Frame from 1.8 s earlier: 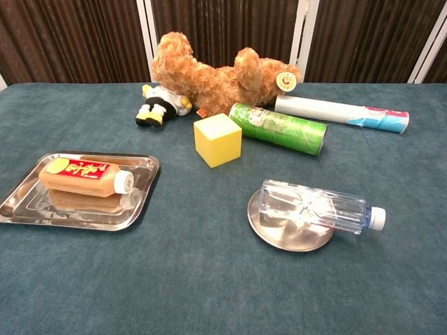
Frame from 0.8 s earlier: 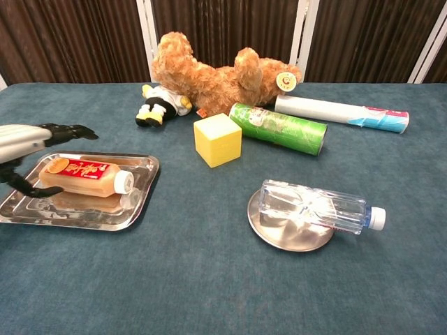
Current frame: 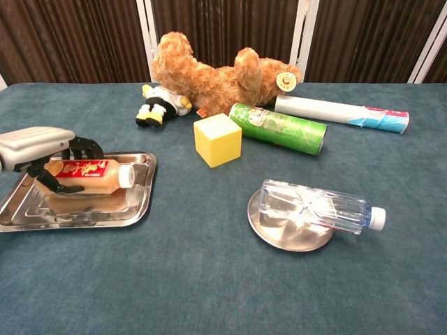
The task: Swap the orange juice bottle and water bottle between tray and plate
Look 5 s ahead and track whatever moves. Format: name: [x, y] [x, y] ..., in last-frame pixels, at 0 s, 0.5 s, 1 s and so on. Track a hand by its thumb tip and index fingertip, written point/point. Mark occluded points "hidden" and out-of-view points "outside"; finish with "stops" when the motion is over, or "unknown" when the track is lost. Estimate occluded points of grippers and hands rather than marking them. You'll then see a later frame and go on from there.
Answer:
orange juice bottle: [84, 177] [117, 180] [193, 250] [204, 256] [212, 261] stops
clear water bottle: [320, 207] [320, 207] [320, 207] [320, 207] [320, 207] [320, 207] [320, 207] [318, 209] [280, 178] [233, 161] [209, 169]
left robot hand: [84, 188]/[100, 159] [110, 198]/[134, 161] [183, 270]/[215, 227] [183, 263]/[226, 210] [156, 244]/[204, 181] [16, 184]/[49, 115] [3, 176]/[22, 105] [0, 176]/[17, 104] [0, 174]/[13, 101] [0, 171]/[9, 99] [0, 171]/[7, 100]
right robot hand: outside outside outside outside outside [395, 232]/[361, 129] [321, 235]/[302, 167] [300, 230]/[294, 182] [259, 197]/[259, 155] [216, 180]/[215, 140] [196, 188]/[194, 150]

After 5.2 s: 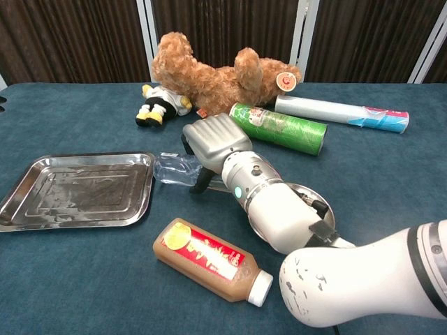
orange juice bottle: [212, 261] [212, 261] [212, 261] [212, 261] [212, 261] [212, 261] [209, 261] [202, 262] [226, 191] [293, 190] [305, 206]
left robot hand: [0, 171]/[6, 100] [0, 170]/[3, 98] [0, 170]/[5, 98] [0, 171]/[9, 99] [0, 174]/[15, 102] [0, 171]/[11, 99] [0, 169]/[8, 97] [0, 165]/[3, 93] [0, 174]/[11, 103] [0, 186]/[25, 116] [0, 188]/[27, 118]
right robot hand: [191, 191]/[189, 154] [192, 192]/[177, 130] [188, 181]/[174, 111] [244, 209]/[216, 128] [282, 283]/[239, 182] [245, 306]/[219, 209] [214, 304]/[201, 220] [196, 292]/[194, 232] [222, 219]/[219, 162] [293, 212]/[281, 165] [307, 228]/[291, 181]

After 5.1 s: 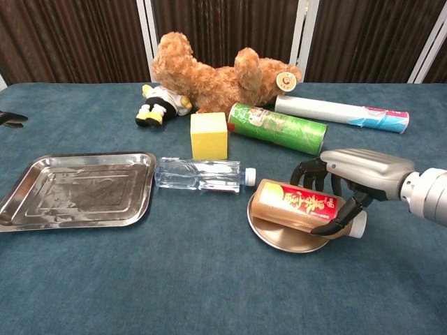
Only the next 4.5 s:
clear water bottle: [204, 174] [204, 174] [204, 174] [204, 174] [203, 175] [198, 174] [182, 157] [122, 145] [89, 166] [92, 170]
left robot hand: [0, 188]/[28, 119] [0, 188]/[26, 118] [55, 188]/[87, 121] [139, 191]/[179, 133] [185, 200]/[215, 153] [182, 193]/[202, 157] [165, 175]/[181, 141] [108, 163]/[125, 127] [71, 185]/[92, 147] [60, 196]/[91, 145]
right robot hand: [310, 232]/[293, 184] [335, 233]/[299, 164] [418, 207]/[386, 108] outside outside outside outside outside [446, 223]/[441, 132] outside

